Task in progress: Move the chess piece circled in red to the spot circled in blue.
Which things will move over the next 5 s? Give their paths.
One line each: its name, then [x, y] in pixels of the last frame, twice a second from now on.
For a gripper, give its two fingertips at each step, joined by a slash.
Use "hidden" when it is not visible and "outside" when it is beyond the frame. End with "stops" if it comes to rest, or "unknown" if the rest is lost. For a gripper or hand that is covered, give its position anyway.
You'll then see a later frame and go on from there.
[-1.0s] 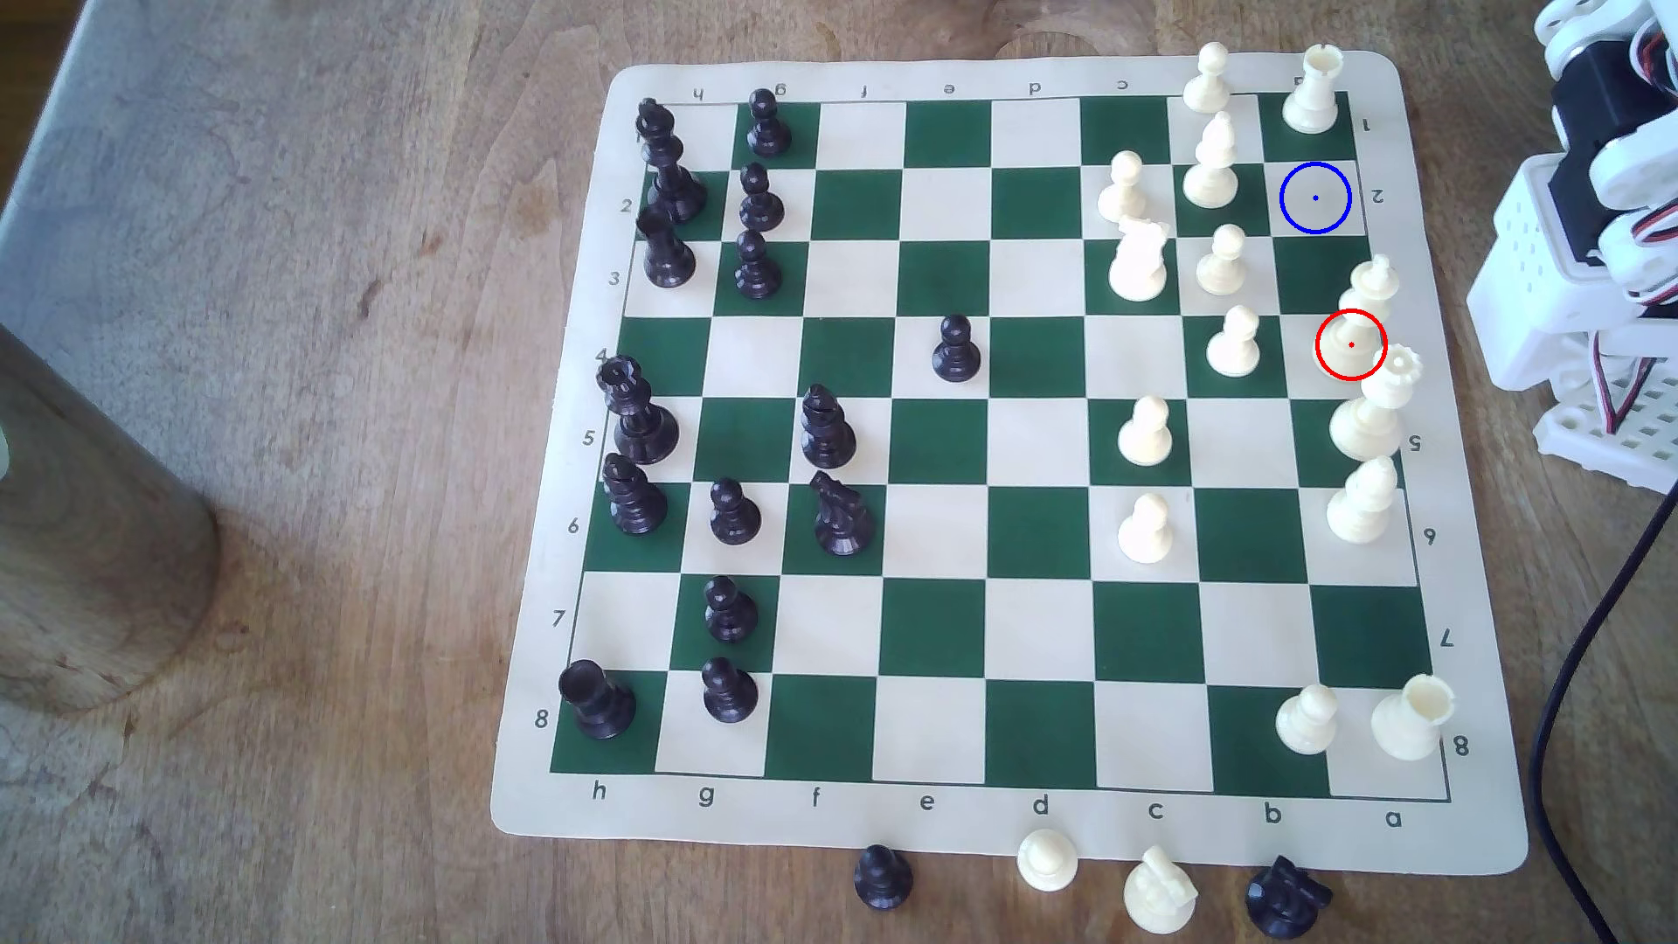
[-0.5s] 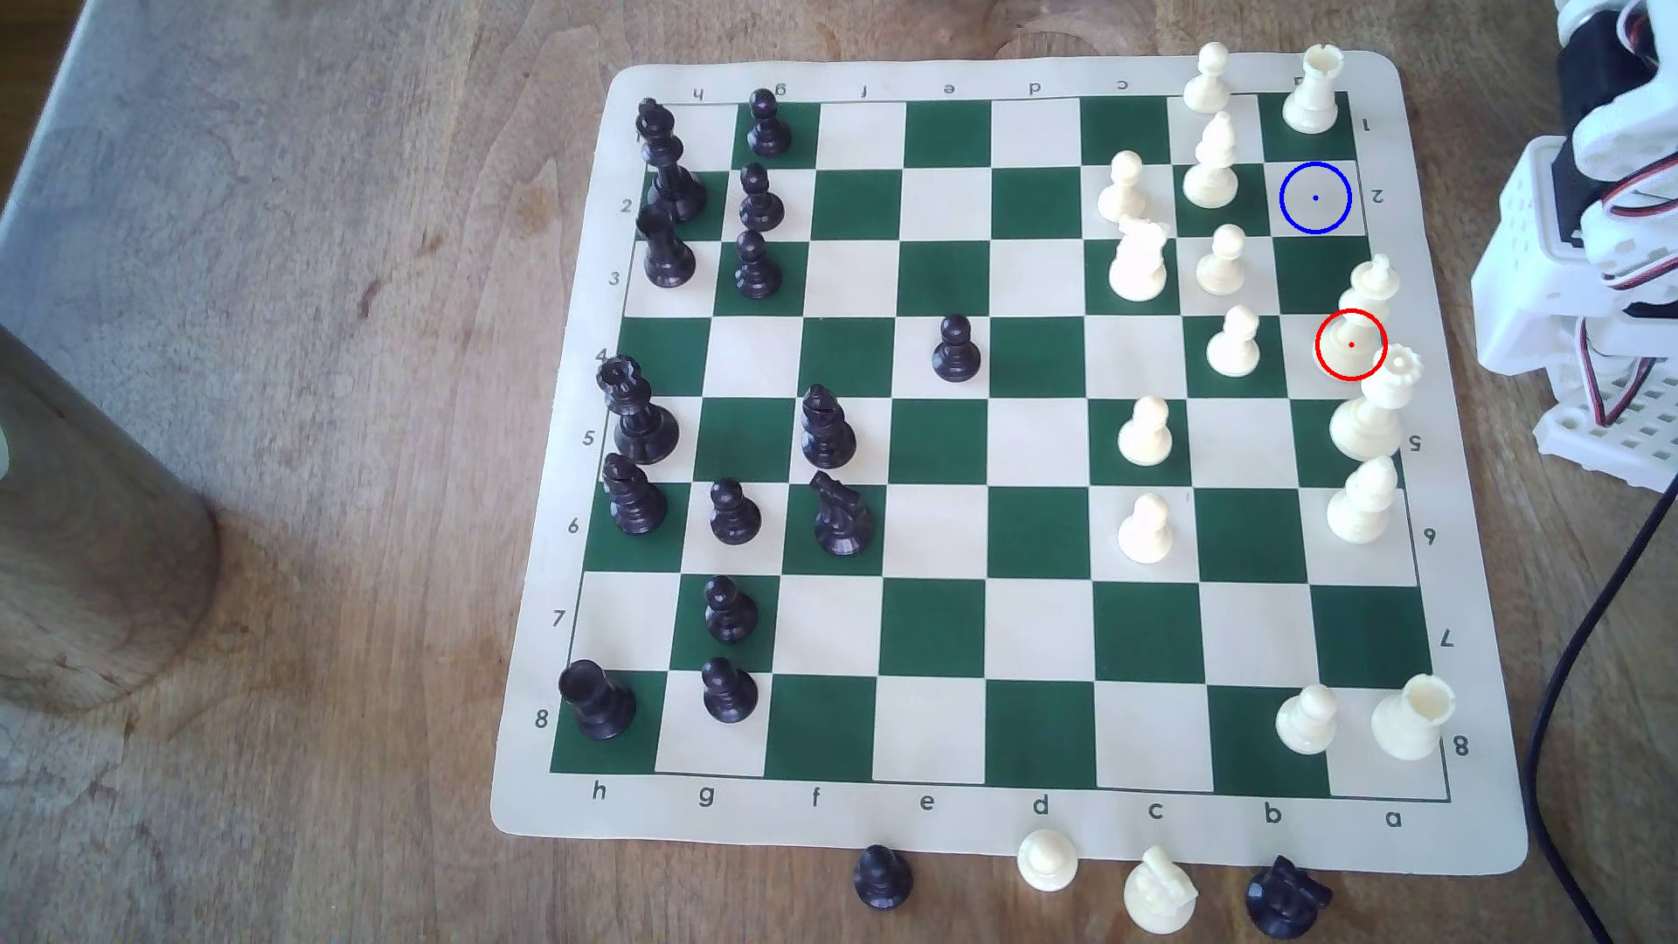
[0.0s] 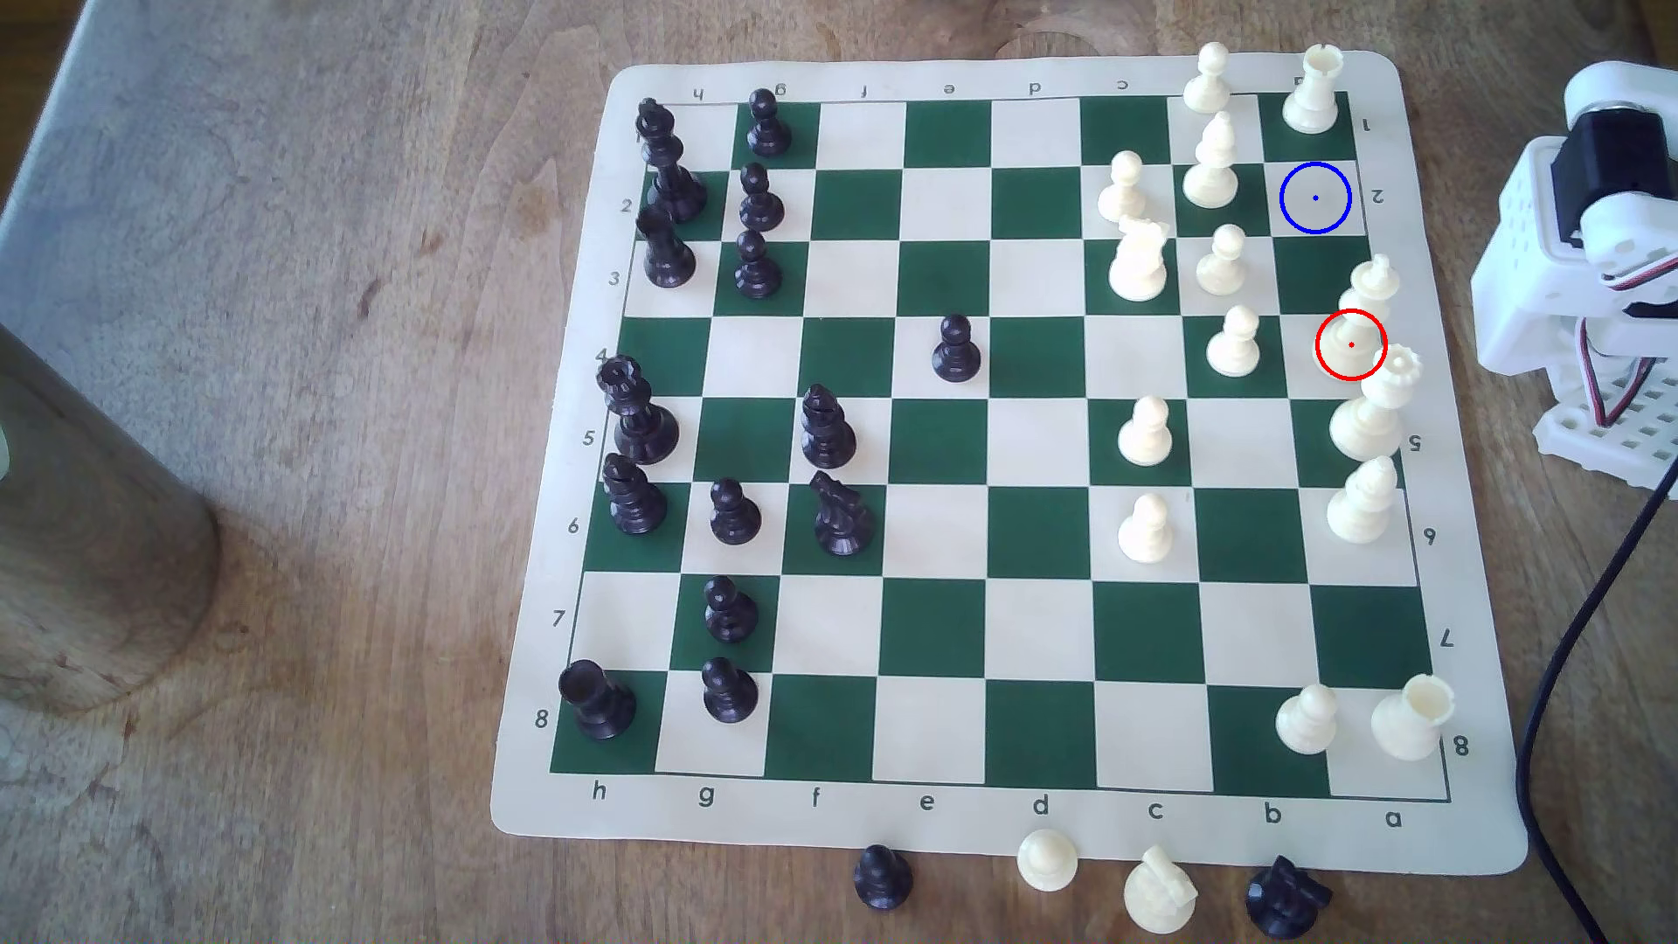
white chess king: [1358, 317] [1358, 317] [1358, 317] [1358, 317] [1358, 317] [1358, 317] [1358, 317] [1372, 318] [1378, 300] [1350, 214] [1337, 73]
gripper: outside outside [1371, 186]/[1372, 185] [1384, 267]/[1420, 211] [1399, 287]/[1436, 218] [1371, 285]/[1407, 228] [1370, 304]/[1402, 259] [1351, 317]/[1374, 283] [1352, 316]/[1362, 302] [1334, 201]/[1344, 189] [1319, 30]/[1334, 22]

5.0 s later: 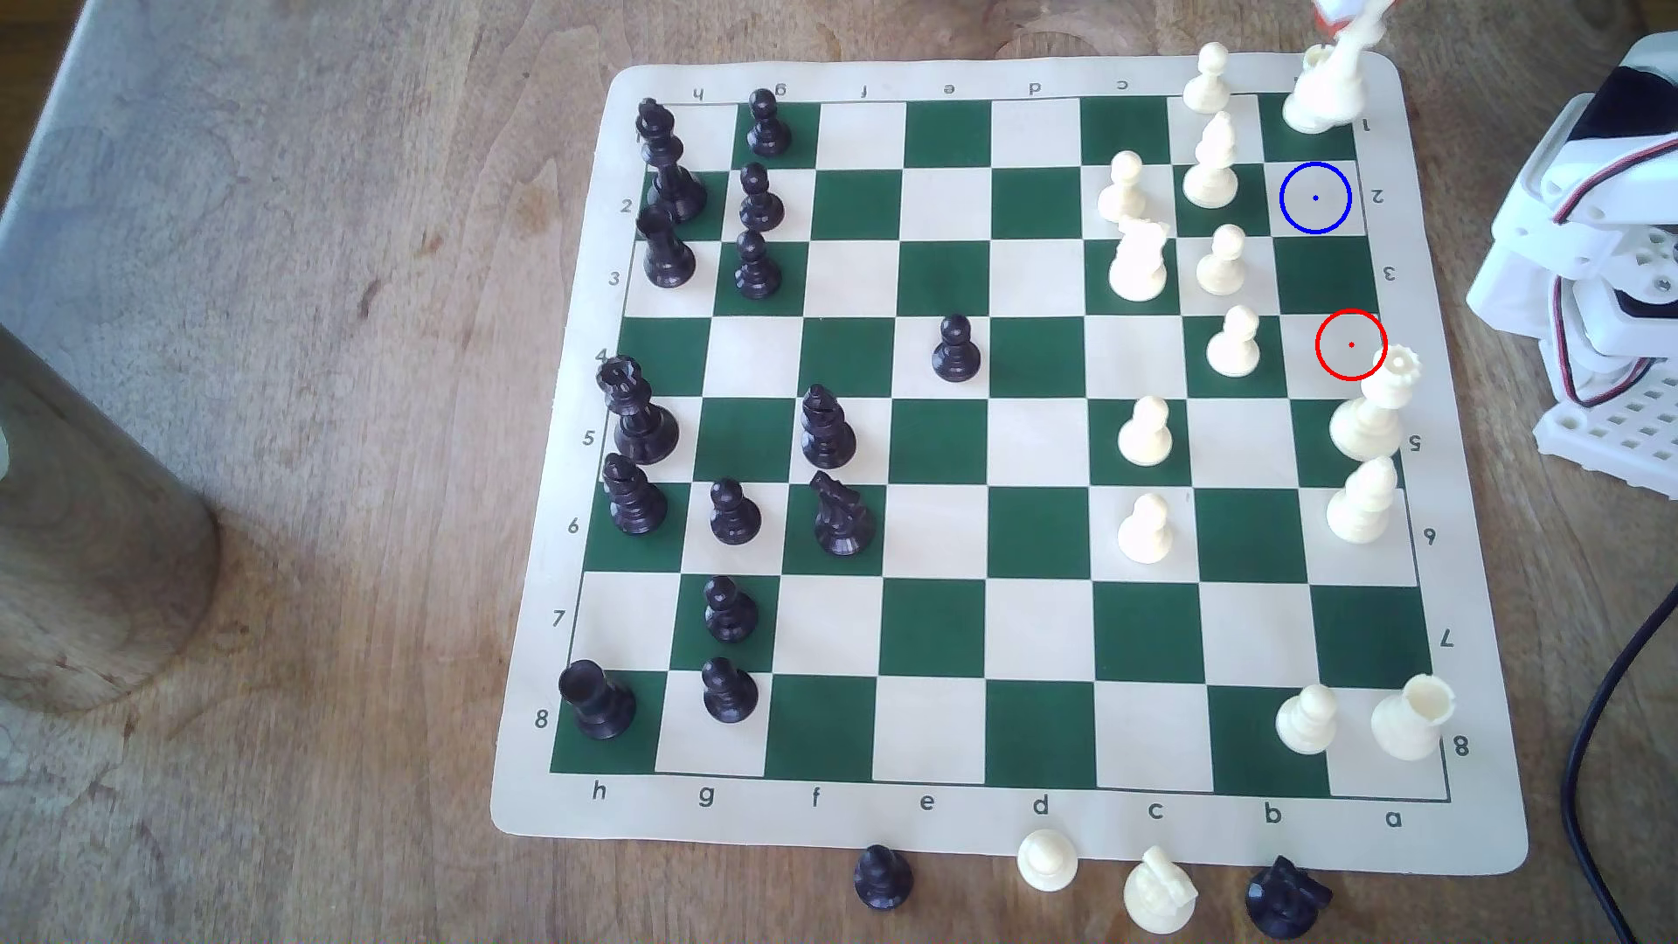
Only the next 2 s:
white chess king: [1337, 73] [1327, 139] [1324, 163] stops
gripper: [1319, 30]/[1334, 22] [1301, 99]/[1315, 92] [1296, 120]/[1310, 113] [1289, 128]/[1303, 121] [1293, 141]/[1329, 118]

